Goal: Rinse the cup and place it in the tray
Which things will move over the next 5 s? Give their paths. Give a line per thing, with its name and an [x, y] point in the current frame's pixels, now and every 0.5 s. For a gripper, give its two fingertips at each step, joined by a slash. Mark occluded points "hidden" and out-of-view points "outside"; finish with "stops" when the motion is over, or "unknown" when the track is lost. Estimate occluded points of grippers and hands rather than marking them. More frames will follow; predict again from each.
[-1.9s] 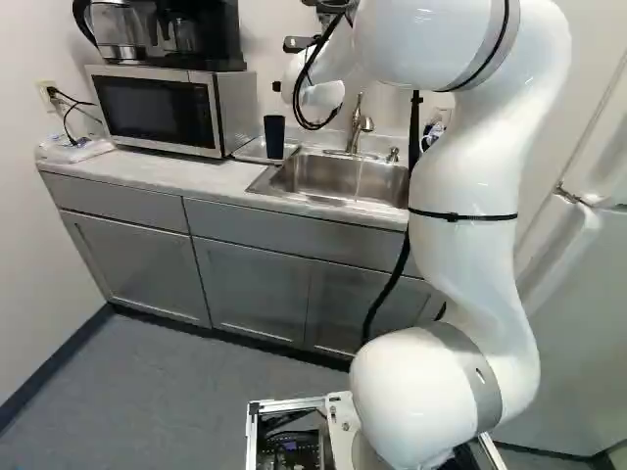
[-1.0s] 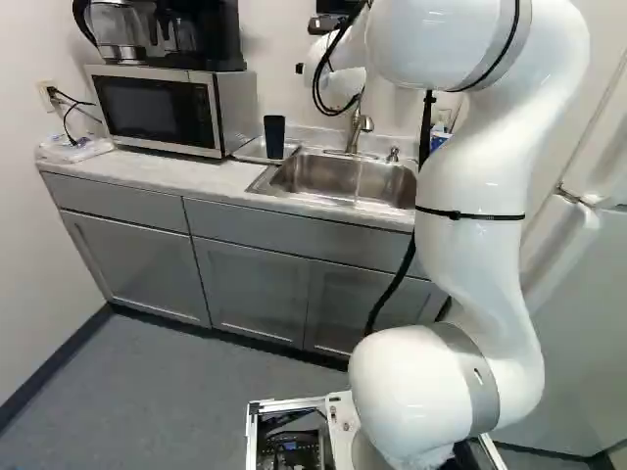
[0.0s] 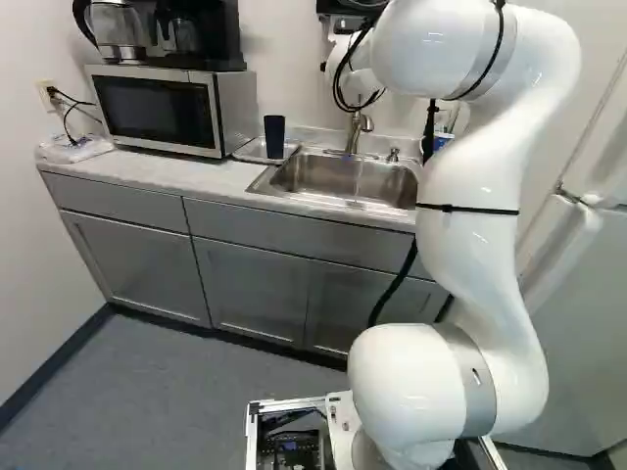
robot gripper: [325, 71]/[361, 78] [325, 78]/[360, 85] [324, 85]/[360, 92] [324, 90]/[360, 97] [324, 94]/[360, 102] [324, 98]/[360, 107] [323, 101]/[360, 111] [324, 103]/[361, 113] [327, 104]/[364, 114] [336, 101]/[373, 112] [346, 106]/[387, 113]

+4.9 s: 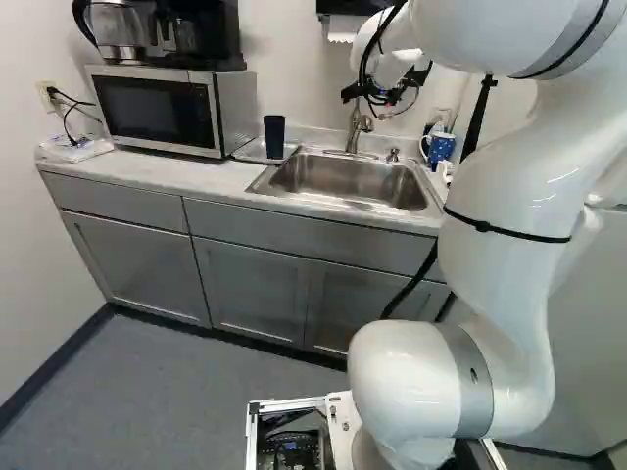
robot gripper: [345, 103]/[385, 111] [350, 119]/[395, 124] [351, 131]/[396, 137] [352, 137]/[397, 144] [351, 130]/[396, 136] [350, 112]/[391, 118] [343, 93]/[381, 102] [330, 82]/[369, 93] [322, 81]/[361, 92] [317, 84]/[356, 94] [318, 88]/[356, 97]

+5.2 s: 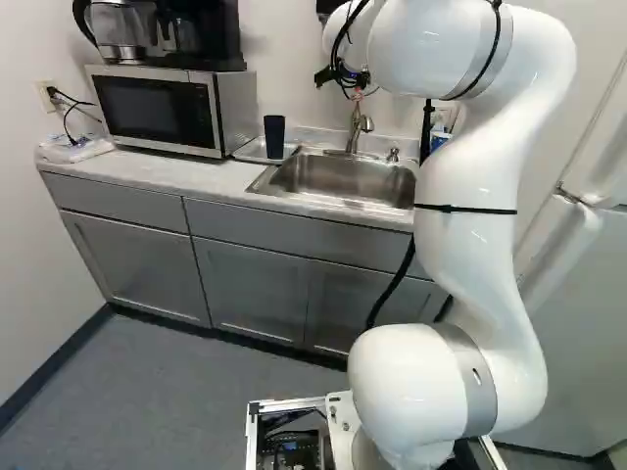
robot gripper: [318, 89]/[356, 98] [320, 92]/[357, 100] [321, 95]/[358, 102] [321, 97]/[358, 103] [322, 98]/[360, 102] [327, 98]/[366, 102] [335, 102]/[374, 106] [342, 113]/[385, 116] [350, 123]/[396, 126] [354, 129]/[401, 131] [354, 130]/[402, 132]

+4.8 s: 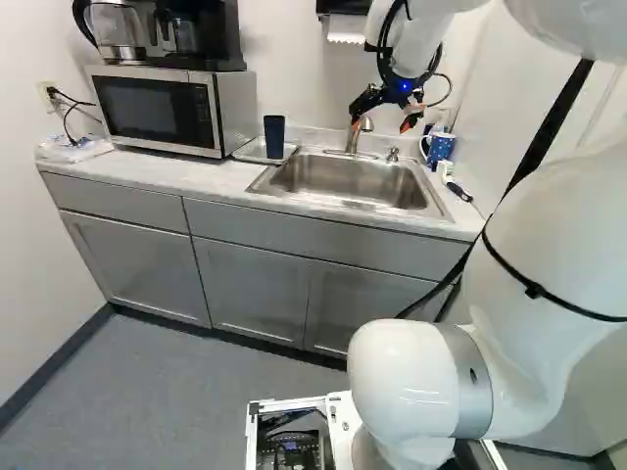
metal faucet handle: [357, 110] [358, 110] [360, 110] [363, 109] [365, 107] [358, 106] [339, 104] [331, 103] stops

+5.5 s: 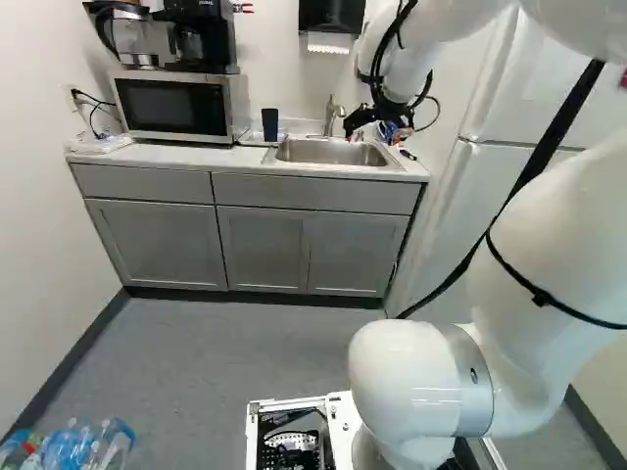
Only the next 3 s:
robot gripper: [348, 141]/[394, 144] [341, 155]/[388, 159] [335, 169]/[382, 174] [329, 185]/[377, 192] [327, 199]/[375, 206] [325, 211]/[374, 218] [325, 215]/[374, 223]

